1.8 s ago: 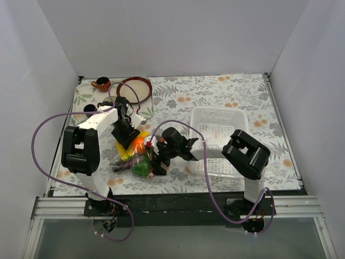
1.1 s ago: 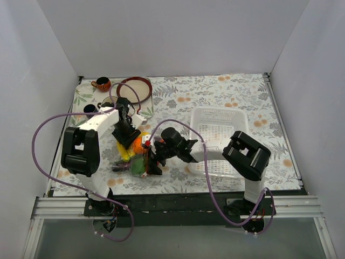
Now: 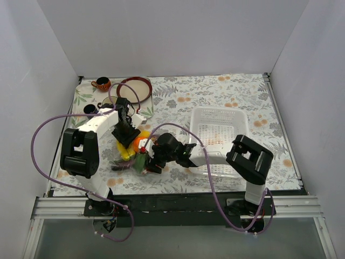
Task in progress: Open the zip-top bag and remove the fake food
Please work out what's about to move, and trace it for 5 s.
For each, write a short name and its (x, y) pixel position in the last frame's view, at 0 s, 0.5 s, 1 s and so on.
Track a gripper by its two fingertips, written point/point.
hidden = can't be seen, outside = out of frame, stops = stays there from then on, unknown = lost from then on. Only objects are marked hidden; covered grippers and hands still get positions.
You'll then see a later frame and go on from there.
clear zip-top bag with orange zipper: (136, 152) (140, 149) (143, 147) (147, 144) (149, 144) (149, 144) (149, 144) (149, 144) (148, 144) (148, 143) (145, 142)
green bell pepper: (141, 162) (157, 152) (183, 135) (219, 128) (229, 136) stops
green grape bunch: hidden hidden (159, 148) (164, 145) (167, 144) (167, 144) (167, 144) hidden hidden hidden hidden
dark red apple: (154, 138) (156, 135) (158, 134) (165, 131) (168, 131) (168, 131) (168, 131) hidden hidden hidden hidden
orange fruit: (140, 144) (143, 145) (146, 142) (153, 136) (155, 136) (155, 136) (155, 136) (154, 137) (154, 138) (154, 138) (150, 137)
dark green cucumber: (129, 160) (133, 157) (136, 155) (141, 152) stops
yellow oblong vegetable: (141, 135) (140, 133) (142, 131) (147, 129) stops
purple eggplant: (126, 166) (130, 165) (133, 162) (140, 158) (143, 157) (143, 157) (143, 157) (143, 157) (144, 158) (143, 157) (139, 156)
yellow banana bunch: (125, 149) (126, 149) (128, 147) (135, 142) (138, 141) (138, 141) (137, 141) (137, 141) (136, 141) (136, 140) (133, 138)
robot's left gripper: (122, 143)/(128, 149) (123, 144)/(129, 149) (123, 144)/(129, 149) (133, 132)/(142, 137) (109, 129)/(123, 135) (118, 144)/(129, 147) (124, 145)/(125, 145) (114, 143)/(117, 144) (119, 147)/(130, 146) (131, 153)/(132, 153) (124, 145)/(125, 145)
robot's right gripper: (147, 169)/(149, 157) (161, 158)/(166, 146) (179, 140)/(187, 130) (212, 125)/(225, 119) (206, 125)/(224, 117) (187, 133)/(201, 123) (175, 139)/(186, 128) (171, 144)/(180, 133) (169, 147)/(178, 136) stops

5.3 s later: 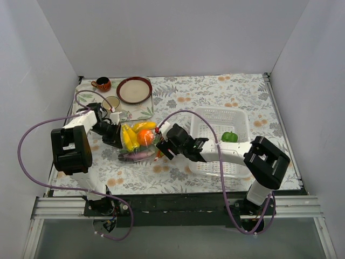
green bell pepper: (230, 138) (230, 138) (230, 138) (230, 138) hidden hidden (227, 146) (238, 140) (240, 140) hidden hidden
green grape bunch: (159, 143) hidden (160, 144) (171, 139) (201, 132) (221, 144) (212, 147) (217, 148) stops
dark red apple: hidden hidden (161, 134) (166, 135) (175, 137) (183, 136) (184, 136) hidden hidden (191, 139) (189, 140)
orange fruit: (146, 137) (145, 140) (144, 141) (147, 143) (150, 143) stops
white plastic basket: (219, 142) (220, 142) (220, 142) (220, 142) (220, 142) (220, 142) (220, 142) (228, 142) stops
robot's right gripper: (166, 150)/(176, 138) (155, 155)/(164, 142) (159, 152)/(162, 147) (177, 138)/(179, 136) (208, 119)/(211, 118) (207, 122)/(226, 115) (156, 120)/(169, 106) (176, 147)/(189, 135) (181, 145)/(195, 134) (182, 141)/(194, 129) (184, 141)/(190, 134)

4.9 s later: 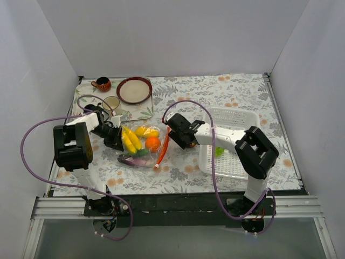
green bell pepper: hidden (237, 147) (237, 147) (239, 142) (240, 140) hidden (241, 142) (240, 142) (241, 142) hidden hidden
green grape bunch: (219, 148) (220, 148) (221, 148) (225, 141) (225, 138) (224, 140) (224, 141) (224, 141) (224, 141) (224, 147) (224, 148)
dark red apple: (189, 140) hidden (213, 138) hidden hidden hidden hidden (212, 145) (213, 141) (213, 143) (213, 145)
orange fruit: (153, 144) (150, 144) (150, 145) (150, 145) (149, 145) (149, 144) (149, 144) (153, 146) (160, 148) (196, 120) (217, 124)
yellow oblong vegetable: (147, 132) (146, 132) (146, 132) (146, 132) (146, 132) (145, 132) (144, 131) (145, 132) (147, 132) (154, 129) (153, 129)
purple eggplant: (134, 161) (132, 160) (131, 159) (131, 159) (130, 159) (130, 159) (130, 158) (133, 158) (134, 160) (135, 155) (140, 158)
yellow banana bunch: (130, 140) (129, 139) (128, 138) (128, 138) (128, 138) (128, 138) (129, 138) (134, 138) (135, 138) (139, 133) (139, 135)
robot's left gripper: (122, 150)/(123, 150) (119, 148)/(119, 148) (120, 148)/(120, 148) (120, 148)/(120, 148) (119, 147)/(120, 147) (119, 147)/(119, 147) (120, 147)/(120, 147) (127, 148)/(128, 148) (127, 148)/(127, 148) (127, 137)/(127, 137) (127, 149)/(128, 149)
robot's right gripper: (185, 142)/(192, 134) (183, 123)/(194, 115) (209, 132)/(227, 125) (178, 134)/(183, 129) (165, 149)/(168, 144) (159, 149)/(160, 147) (150, 153)/(156, 141) (143, 150)/(150, 137) (153, 154)/(159, 143) (175, 125)/(187, 114) (212, 128)/(230, 126)

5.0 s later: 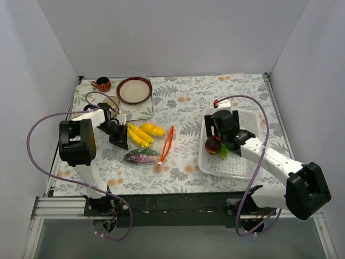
green grape bunch: (224, 148) (225, 140) (226, 138) (225, 138) (225, 138) hidden (225, 138) (226, 138) hidden hidden (226, 139)
dark green cucumber: (143, 152) (143, 152) (143, 152) (141, 153) (141, 153) (147, 150) (159, 141) (212, 121) hidden hidden hidden
purple eggplant: (140, 158) (140, 158) (140, 158) (137, 159) (137, 158) (138, 158) (141, 151) stops
robot's right gripper: (211, 128)/(229, 125) (178, 132)/(184, 128) (166, 145)/(170, 140) (152, 157)/(159, 142) (144, 156)/(149, 142) (149, 155)/(151, 151) (170, 146)/(172, 143) (221, 137)/(225, 136) (205, 132)/(223, 125) (174, 140)/(174, 140) (159, 150)/(169, 137)

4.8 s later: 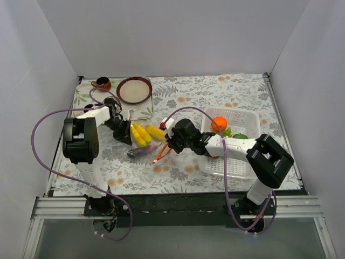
yellow oblong vegetable: (156, 133) (155, 132) (153, 131) (163, 131) (194, 127) hidden (240, 131) stops
robot's right gripper: (169, 146)/(169, 146) (156, 144)/(166, 131) (152, 143)/(160, 133) (164, 140)/(167, 137) (206, 135)/(211, 133) (207, 138)/(225, 134) (172, 142)/(177, 136) (157, 147)/(166, 135) (144, 158)/(150, 143) (146, 160)/(149, 150) (156, 156)/(157, 155)

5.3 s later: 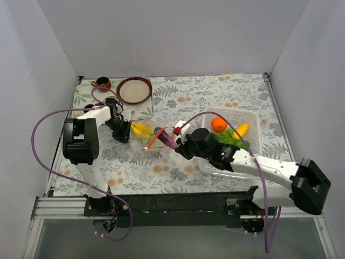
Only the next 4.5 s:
green bell pepper: (241, 146) (241, 146) (241, 146) hidden hidden (235, 150) (241, 147) (241, 147) (241, 147) hidden
dark red apple: hidden (212, 151) hidden (202, 153) (202, 153) hidden (212, 162) (214, 163) stops
purple eggplant: (166, 139) (211, 131) hidden hidden hidden (212, 147) stops
white plastic basket: (230, 142) (230, 142) (228, 143) (222, 143) (222, 143) (226, 142) (232, 142) stops
robot's right gripper: (176, 148)/(177, 147) (222, 148)/(228, 148) (191, 144)/(206, 136) (177, 136)/(179, 134) (163, 143)/(163, 143) (180, 147)/(180, 147) (172, 155)/(178, 150) (161, 153)/(168, 144) (173, 151)/(173, 151) (158, 152)/(166, 143)

